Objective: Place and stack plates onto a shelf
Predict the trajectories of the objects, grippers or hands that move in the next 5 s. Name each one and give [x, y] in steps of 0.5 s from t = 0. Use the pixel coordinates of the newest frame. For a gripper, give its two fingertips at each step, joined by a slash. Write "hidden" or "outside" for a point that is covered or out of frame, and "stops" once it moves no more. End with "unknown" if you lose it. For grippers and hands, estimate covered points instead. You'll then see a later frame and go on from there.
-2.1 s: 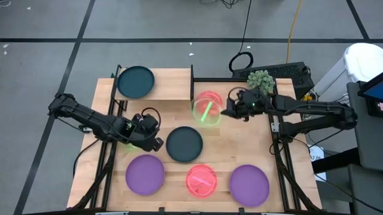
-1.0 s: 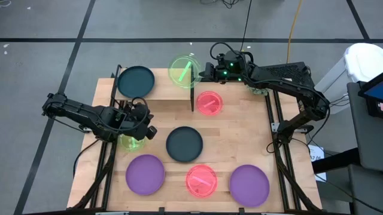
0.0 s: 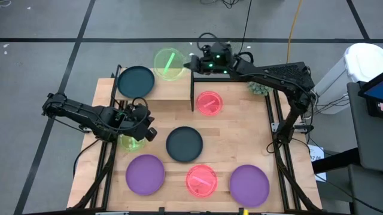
translucent green plate: [169, 64] [169, 73] [172, 77] [174, 78] [174, 79] [173, 80] [172, 85] [172, 91] stops
robot's left gripper: [154, 119]/[154, 119] [154, 119]/[154, 119] [154, 119]/[154, 119] [154, 119]/[154, 119] [154, 119]/[154, 119] [154, 119]/[154, 119] [154, 119]/[154, 119] [154, 117]/[154, 117] [163, 111]/[163, 111] [165, 107]/[165, 108] [166, 102]/[166, 102]
robot's right gripper: [184, 66]/[184, 66] [182, 74]/[182, 74] [186, 76]/[186, 76] [188, 76]/[188, 76] [187, 77]/[187, 77] [187, 80]/[187, 80] [186, 79]/[187, 79] [187, 76]/[188, 76] [197, 70]/[198, 70] [206, 74]/[206, 74] [209, 78]/[210, 78]

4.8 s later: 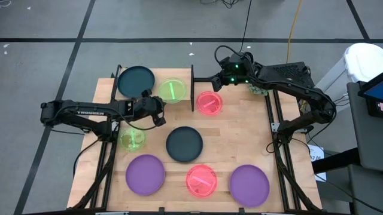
robot's left gripper: [166, 103]/[166, 104] [170, 107]/[170, 107] [175, 105]/[175, 105] [174, 102]/[175, 102] [174, 98]/[174, 98] [176, 103]/[176, 103] [172, 120]/[172, 120] [170, 131]/[170, 131] [166, 142]/[166, 142] [154, 156]/[154, 158] [152, 153]/[151, 159]
robot's right gripper: [209, 78]/[210, 77] [209, 79]/[210, 78] [209, 78]/[210, 78] [209, 78]/[210, 78] [210, 78]/[210, 77] [210, 79]/[211, 78] [211, 81]/[212, 80] [210, 98]/[211, 98] [210, 123]/[211, 122] [211, 128]/[212, 128] [211, 128]/[212, 128]

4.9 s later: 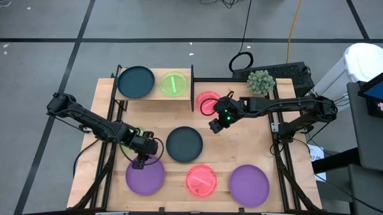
purple plate: [145, 174] [145, 174] [145, 174] [147, 173] [154, 166] [161, 160] [166, 146] [165, 120] [159, 96] [148, 74] [138, 65]
robot's left gripper: [152, 154]/[151, 159] [152, 153]/[150, 158] [150, 153]/[148, 157] [151, 157]/[151, 157] [152, 156]/[152, 156] [157, 146]/[157, 147] [159, 128]/[160, 128] [152, 108]/[152, 108] [143, 85]/[143, 85] [129, 69]/[129, 69] [118, 65]/[118, 65]
robot's right gripper: [211, 128]/[212, 128] [211, 128]/[212, 127] [211, 128]/[212, 127] [210, 124]/[212, 123] [212, 114]/[213, 114] stops

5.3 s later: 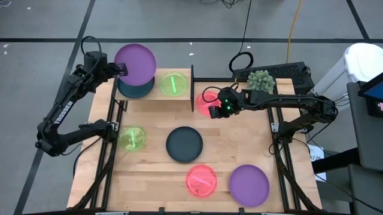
purple plate: [135, 64] [133, 69] [133, 71] [134, 74] [135, 78] [137, 80] stops
robot's left gripper: [115, 65]/[116, 65] [113, 70]/[113, 70] [116, 73]/[117, 73] [117, 80]/[117, 80] [118, 83]/[118, 83] [116, 84]/[118, 83] [115, 84]/[119, 82] [117, 83]/[118, 83] [124, 76]/[124, 76] [125, 82]/[125, 82] [125, 80]/[125, 80]

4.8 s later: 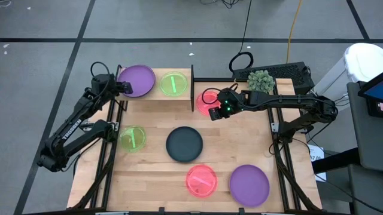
robot's left gripper: [125, 82]/[125, 82] [124, 83]/[124, 83] [123, 85]/[123, 85] [132, 85]/[132, 85] [141, 96]/[141, 96] [145, 105]/[145, 105] [148, 111]/[149, 112] stops
robot's right gripper: [212, 115]/[213, 115] [212, 115]/[213, 115] [212, 115]/[213, 115] [217, 109]/[218, 109] [219, 109]/[222, 110] [222, 108]/[224, 110] [223, 108]/[226, 110] [220, 108]/[223, 109] [220, 108]/[223, 109] [216, 107]/[219, 109] [217, 108]/[218, 109]

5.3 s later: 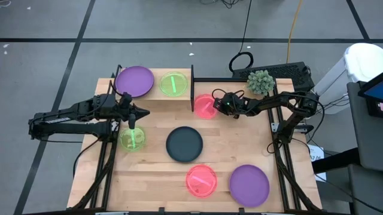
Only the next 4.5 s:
translucent pink plate: [206, 106] [206, 100] [211, 90] [215, 81] [217, 69] [213, 58] [198, 58] [182, 59] [174, 62] [171, 71]
robot's left gripper: [150, 112]/[150, 113] [150, 112]/[150, 113] [150, 112]/[151, 112] [152, 114]/[153, 115] [153, 115]/[153, 116] [153, 115]/[153, 115] [153, 114]/[153, 115] [153, 118]/[153, 119] stops
robot's right gripper: [217, 108]/[217, 108] [217, 103]/[217, 103] [225, 96]/[225, 96] [227, 89]/[227, 89] [227, 79]/[227, 79] [226, 66]/[226, 66] [210, 67]/[210, 67] [195, 65]/[195, 65] [187, 68]/[187, 68] [184, 77]/[184, 77]

